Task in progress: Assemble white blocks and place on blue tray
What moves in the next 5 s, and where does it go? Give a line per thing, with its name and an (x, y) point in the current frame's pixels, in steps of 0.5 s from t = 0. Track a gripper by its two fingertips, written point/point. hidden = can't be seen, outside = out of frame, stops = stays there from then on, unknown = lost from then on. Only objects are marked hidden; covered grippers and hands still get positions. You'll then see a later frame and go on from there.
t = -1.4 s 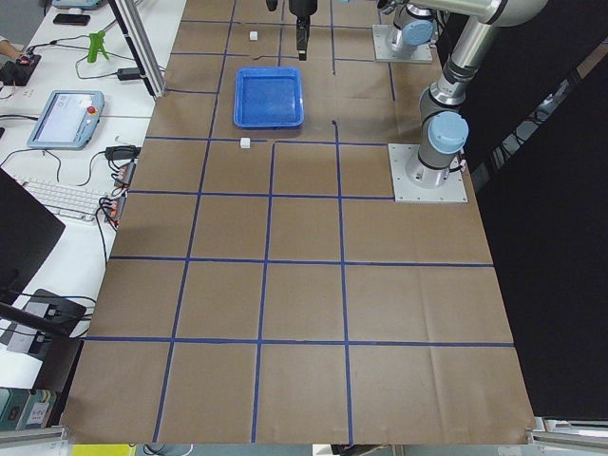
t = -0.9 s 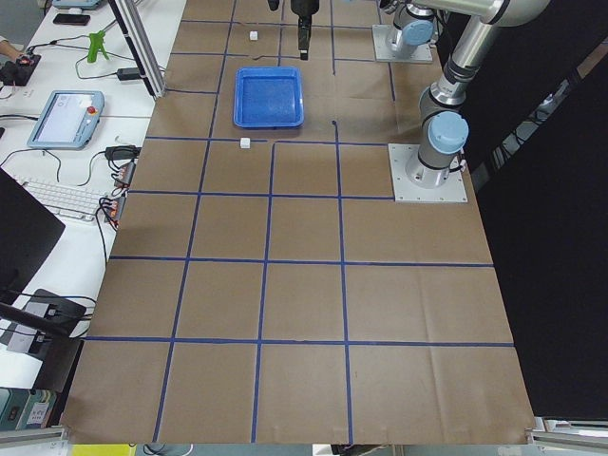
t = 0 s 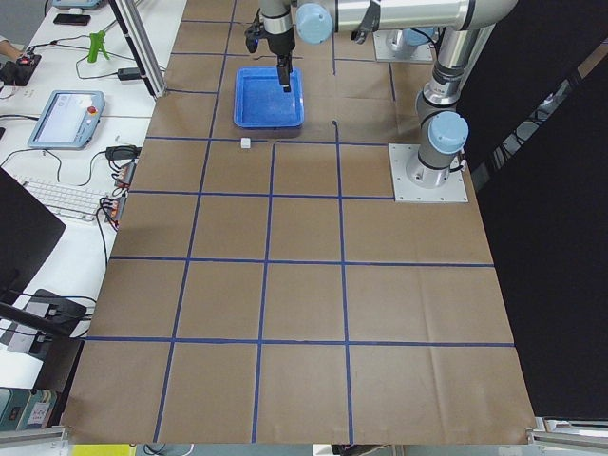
white block: (245, 142) (245, 142) (245, 142) (245, 142) (249, 130) (254, 116) (260, 108) (267, 105) (271, 103) stops
robot's left gripper: (288, 91)/(289, 73) (248, 135)/(250, 118) (245, 151)/(247, 134) (245, 151)/(247, 139) (243, 146)/(244, 140) (250, 117)/(254, 112) (264, 101)/(271, 99) (266, 105)/(274, 105) (268, 104)/(277, 103) (266, 102)/(277, 101) (260, 94)/(281, 94)
robot's right gripper: outside outside outside outside outside outside (264, 17)/(245, 18) (265, 28)/(247, 28) (265, 33)/(247, 33) (261, 36)/(251, 36) (258, 33)/(250, 33)

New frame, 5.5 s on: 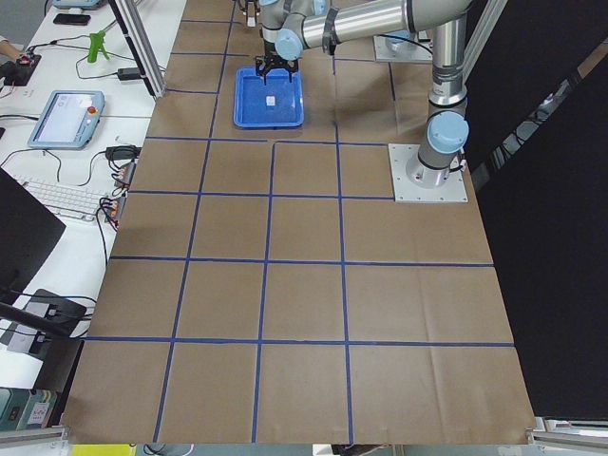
white block: (252, 21) (257, 36) (263, 51) (267, 65) (268, 79) (269, 90) (270, 92) stops
robot's left gripper: (271, 80)/(294, 77) (289, 63)/(313, 56) (293, 62)/(311, 48) (304, 59)/(309, 42) (301, 59)/(301, 41) (297, 63)/(297, 45) stops
robot's right gripper: (256, 20)/(249, 19) (266, 24)/(258, 23) (272, 46)/(264, 45) (272, 71)/(264, 70) (273, 87)/(265, 85) (273, 91)/(266, 90) (275, 98)/(267, 97) stops

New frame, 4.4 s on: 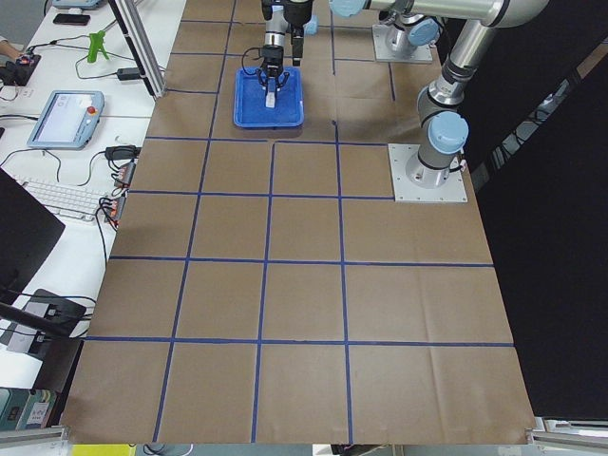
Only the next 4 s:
robot's right gripper: (276, 99)/(268, 98) (278, 98)/(265, 97) (278, 92)/(258, 89) (270, 77)/(252, 70) (270, 53)/(257, 44) (274, 21)/(269, 9) outside outside outside

